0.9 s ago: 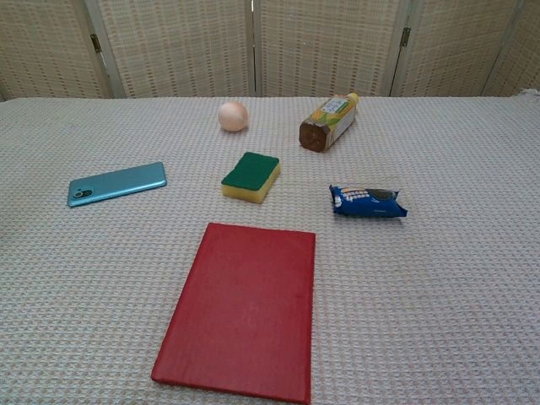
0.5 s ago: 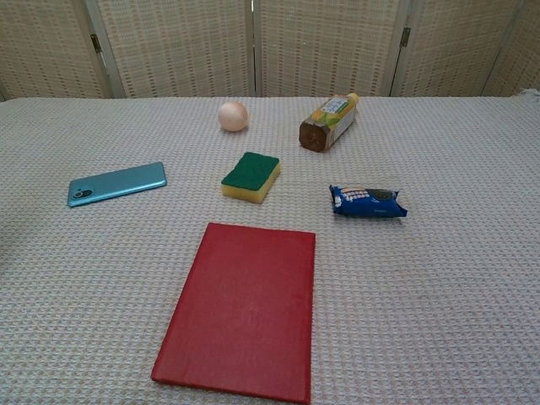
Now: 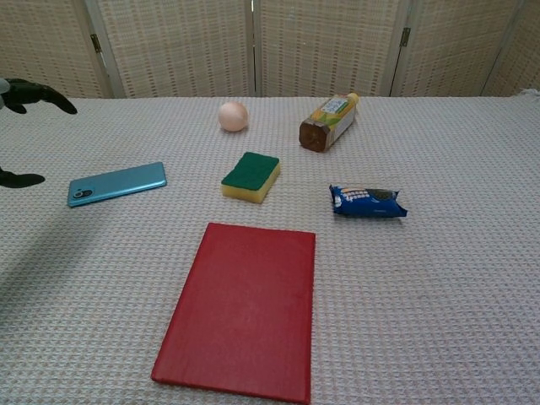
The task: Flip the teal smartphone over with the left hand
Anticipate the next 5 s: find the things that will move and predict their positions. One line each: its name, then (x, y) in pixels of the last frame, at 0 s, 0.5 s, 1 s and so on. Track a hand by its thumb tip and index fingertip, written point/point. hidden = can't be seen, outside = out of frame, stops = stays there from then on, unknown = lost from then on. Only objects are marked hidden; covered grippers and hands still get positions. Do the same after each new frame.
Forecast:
teal smartphone: (118, 184) (118, 184) (118, 184) (120, 185) (128, 191) (121, 213) stops
left robot hand: (44, 179)/(76, 112) (124, 158)/(150, 140) (133, 149)/(143, 155) (136, 157)/(143, 162) (146, 167)/(154, 172) (140, 179)/(158, 172) (121, 202)/(153, 161) (122, 224)/(154, 181) (123, 233)/(152, 194) (122, 236)/(148, 199) (122, 230)/(147, 197)

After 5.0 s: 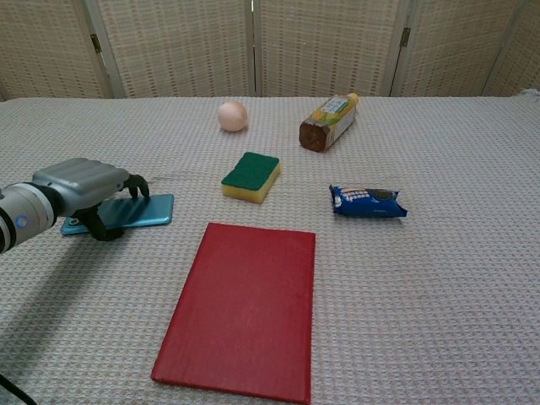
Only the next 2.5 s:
teal smartphone: (118, 213) (115, 208) (111, 196) (107, 185) (110, 188) (111, 189)
left robot hand: (122, 231)/(148, 197) (116, 219)/(135, 200) (110, 200)/(122, 191) (98, 164)/(112, 159) (79, 143)/(93, 98) outside

